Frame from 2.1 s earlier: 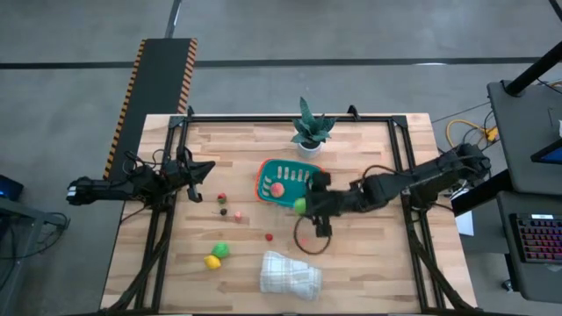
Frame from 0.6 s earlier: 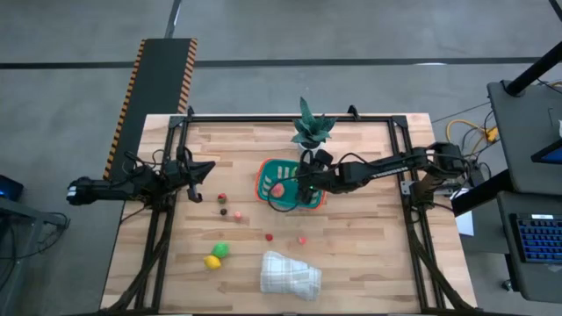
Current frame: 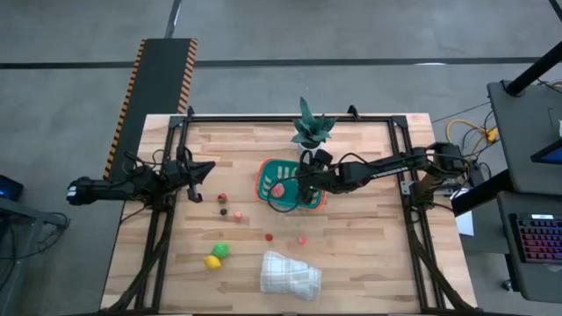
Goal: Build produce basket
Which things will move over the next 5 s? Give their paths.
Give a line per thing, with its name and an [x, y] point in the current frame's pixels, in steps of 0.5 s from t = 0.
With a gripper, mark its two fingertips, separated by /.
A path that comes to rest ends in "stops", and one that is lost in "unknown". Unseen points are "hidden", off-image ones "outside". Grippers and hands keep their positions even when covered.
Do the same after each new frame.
robot's right gripper: [298, 179]/[304, 168] [300, 180]/[306, 168] [299, 176]/[306, 163] [309, 217]/[311, 196] [309, 241]/[310, 220] [301, 254]/[302, 232] [300, 251]/[301, 230] [302, 249]/[304, 228] [300, 249]/[303, 228] stops

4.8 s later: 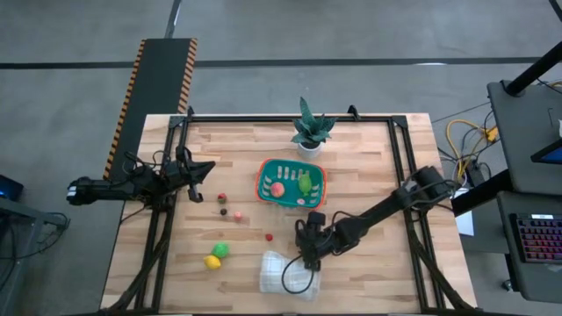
small pink fruit: hidden hidden hidden hidden hidden [294, 226] [294, 219] [293, 230] [295, 238] [300, 226] [312, 222]
robot's right gripper: [299, 250]/[302, 232] [299, 247]/[301, 233] [301, 243]/[302, 235] [301, 240]/[302, 237] [301, 240]/[301, 237] [296, 235]/[297, 232] [294, 220]/[294, 217] [293, 217]/[293, 213] [292, 242]/[291, 238] [303, 243]/[302, 239] [311, 178]/[313, 175]

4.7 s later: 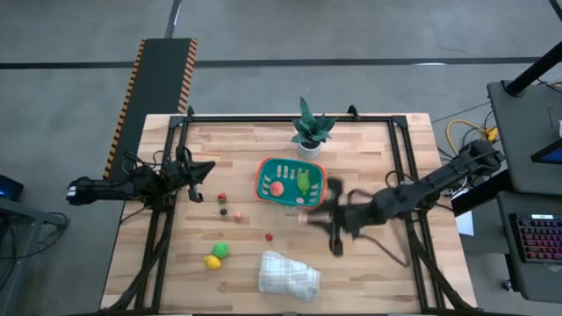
small pink fruit: [303, 219] [318, 224] [331, 207] [331, 162] [334, 149] [343, 143] [336, 144] [332, 139] [317, 139] [312, 151] [313, 162]
robot's right gripper: [302, 221]/[302, 217] [306, 188]/[307, 185] [324, 230]/[322, 226] [333, 152]/[335, 148] [335, 155]/[336, 151] [347, 159]/[348, 155] [341, 137]/[343, 134] [332, 138]/[333, 135] [311, 141]/[311, 139] [310, 153]/[311, 152] [313, 165]/[314, 163]

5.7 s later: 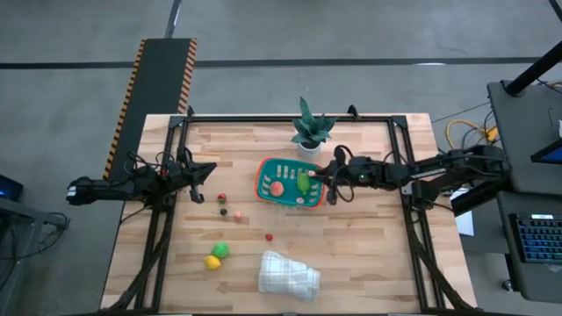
small pink fruit: [311, 173] [306, 174] [306, 171] [306, 172] [306, 172] [306, 173] hidden hidden [313, 185] stops
robot's right gripper: [311, 176]/[311, 174] [305, 177]/[306, 176] [306, 174]/[306, 173] [305, 175]/[306, 173] [305, 176]/[306, 173] [305, 177]/[307, 172] [302, 185]/[304, 175] [293, 213]/[290, 194] [312, 226]/[308, 212] [315, 191]/[314, 184] [331, 171]/[331, 171]

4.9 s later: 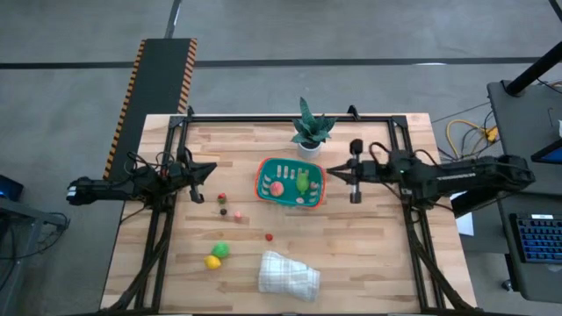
robot's left gripper: [216, 165]/[216, 165] [215, 164]/[215, 164] [211, 157]/[214, 171] [214, 146]/[219, 159] [223, 148]/[228, 160] [218, 163]/[227, 170] [219, 183]/[230, 188] [220, 191]/[231, 197] [218, 196]/[229, 202] stops
robot's right gripper: [326, 170]/[326, 169] [338, 174]/[338, 174] stops

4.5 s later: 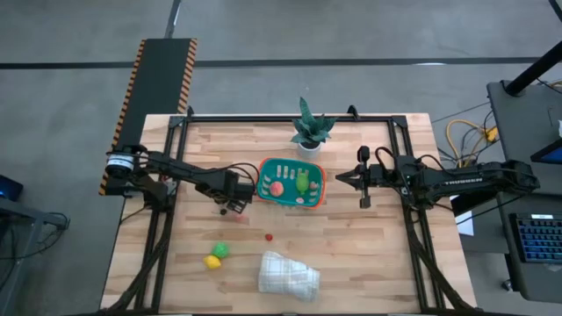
red strawberry: hidden hidden hidden hidden hidden hidden [252, 142] [249, 141] [246, 137] [241, 132] [254, 167]
robot's left gripper: [222, 194]/[232, 201] [222, 194]/[233, 201] [224, 196]/[228, 200] [221, 184]/[226, 188] [252, 163]/[255, 168] [256, 157]/[257, 164] [247, 133]/[251, 140] [258, 178]/[257, 187] [229, 116]/[235, 121] [230, 120]/[236, 125] [253, 164]/[255, 172]

